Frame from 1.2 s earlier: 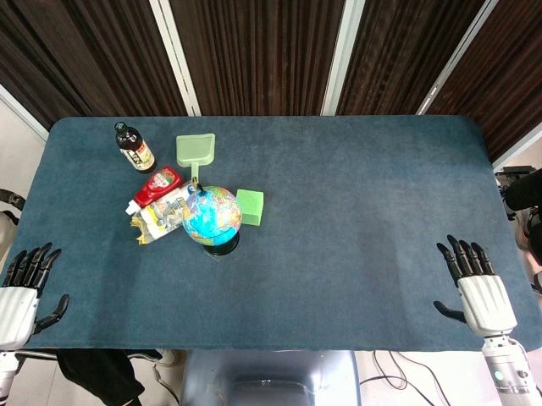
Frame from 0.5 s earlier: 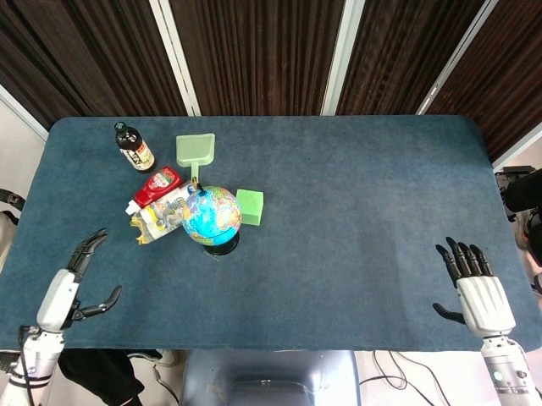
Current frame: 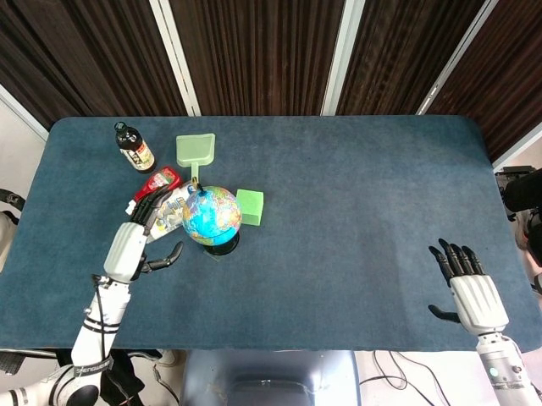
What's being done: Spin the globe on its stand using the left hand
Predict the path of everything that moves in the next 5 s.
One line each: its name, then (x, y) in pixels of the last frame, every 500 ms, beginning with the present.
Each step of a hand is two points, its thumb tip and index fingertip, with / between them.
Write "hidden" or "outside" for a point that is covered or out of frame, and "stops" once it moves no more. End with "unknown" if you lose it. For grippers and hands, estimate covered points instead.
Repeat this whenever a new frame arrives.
left robot hand: (180, 243)/(170, 192) (208, 227)/(202, 177) (213, 223)/(207, 174) (210, 221)/(204, 174) (200, 220)/(192, 174) (190, 217)/(182, 172) (177, 210)/(165, 166) (187, 219)/(176, 172) (206, 227)/(197, 177) (218, 227)/(211, 177) (213, 226)/(205, 178)

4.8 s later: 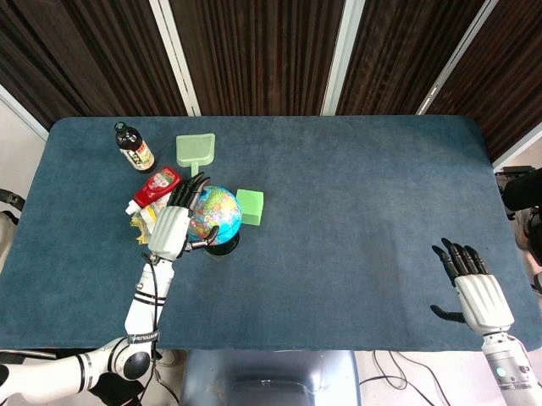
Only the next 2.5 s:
left robot hand: (217, 227)/(209, 178) (208, 226)/(200, 178) (198, 223)/(189, 177) (193, 220)/(184, 173) (184, 219)/(175, 174) (178, 221)/(170, 177)

